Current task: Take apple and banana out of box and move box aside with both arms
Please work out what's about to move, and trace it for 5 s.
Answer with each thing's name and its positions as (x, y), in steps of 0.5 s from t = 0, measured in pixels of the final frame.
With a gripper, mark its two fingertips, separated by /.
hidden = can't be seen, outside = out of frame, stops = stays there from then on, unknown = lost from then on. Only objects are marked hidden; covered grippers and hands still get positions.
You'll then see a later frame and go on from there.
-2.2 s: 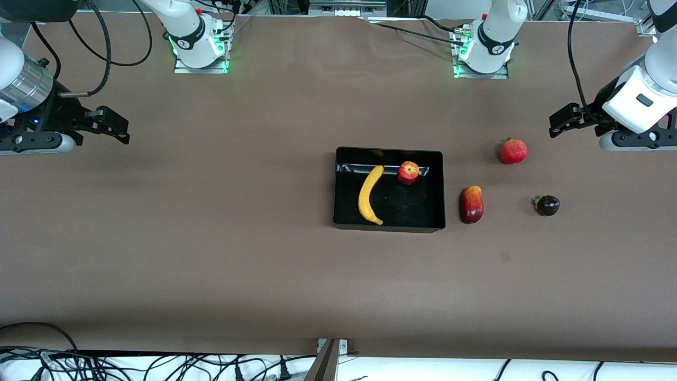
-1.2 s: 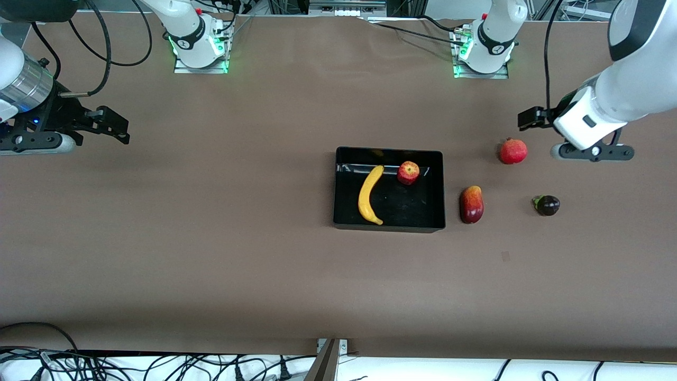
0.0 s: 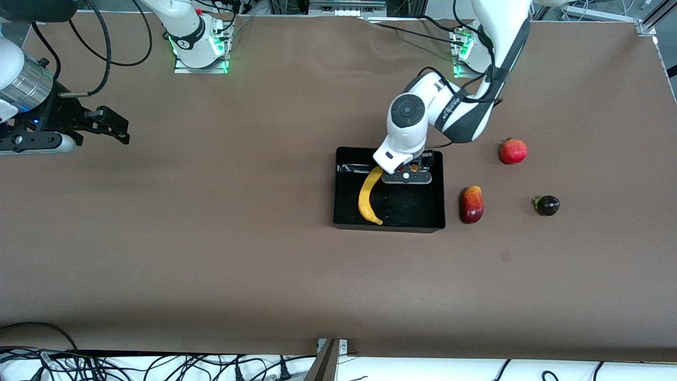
small red-yellow apple: (408, 171) (408, 171) (408, 171) hidden hidden hidden hidden hidden (479, 157) stops
robot's left gripper: (391, 166)/(420, 166) (395, 174)/(423, 174) (397, 174)/(418, 174) (425, 171)/(448, 170) (481, 158)/(504, 162) (468, 156)/(488, 160) (467, 160)/(494, 166) (446, 162)/(479, 167) (370, 179)/(400, 181) (355, 184)/(383, 184) (355, 183)/(379, 183)

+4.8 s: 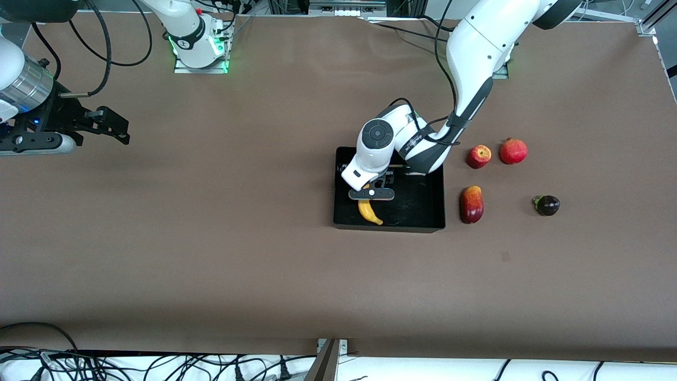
yellow banana: (368, 195) (376, 196) (414, 199) (469, 203) (524, 206) (516, 215) (509, 216) stops
robot's left gripper: (354, 183)/(380, 183) (363, 188)/(373, 188) (382, 189)/(393, 188) (439, 192)/(451, 192) (511, 196)/(523, 199) (510, 205)/(520, 210) (500, 202)/(518, 211) (502, 176)/(534, 188) (536, 154)/(576, 164) (550, 145)/(592, 147) (548, 142)/(589, 144)
robot's right gripper: (83, 142)/(126, 141) (83, 142)/(126, 141) (83, 142)/(126, 141) (83, 142)/(126, 141) (83, 142)/(126, 141) (83, 142)/(126, 141) (83, 142)/(126, 141) (92, 149)/(133, 147) (155, 159)/(193, 153) (256, 177)/(289, 174) (308, 175)/(338, 174)

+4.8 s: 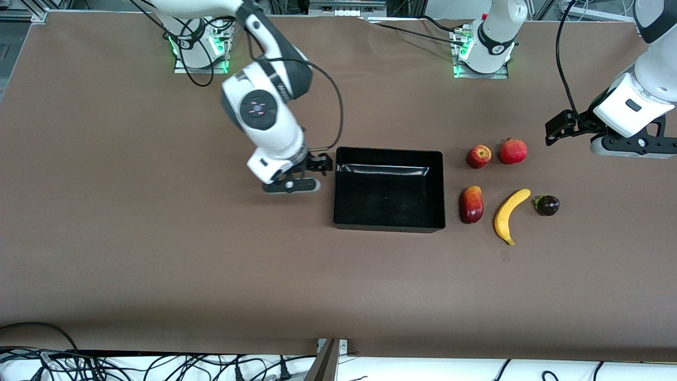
black rectangular box: (389, 189) (389, 189) (389, 190) (372, 195) (314, 207) (222, 208) (191, 205) stops
robot's right gripper: (291, 174)/(322, 172) (319, 178)/(348, 178) (333, 181)/(345, 181) (329, 187)/(330, 187) (256, 202)/(257, 202) (164, 208)/(165, 208) (138, 202)/(139, 202) (140, 205)/(141, 205) (143, 205)/(146, 205) (112, 212)/(137, 210) (85, 185)/(120, 179)

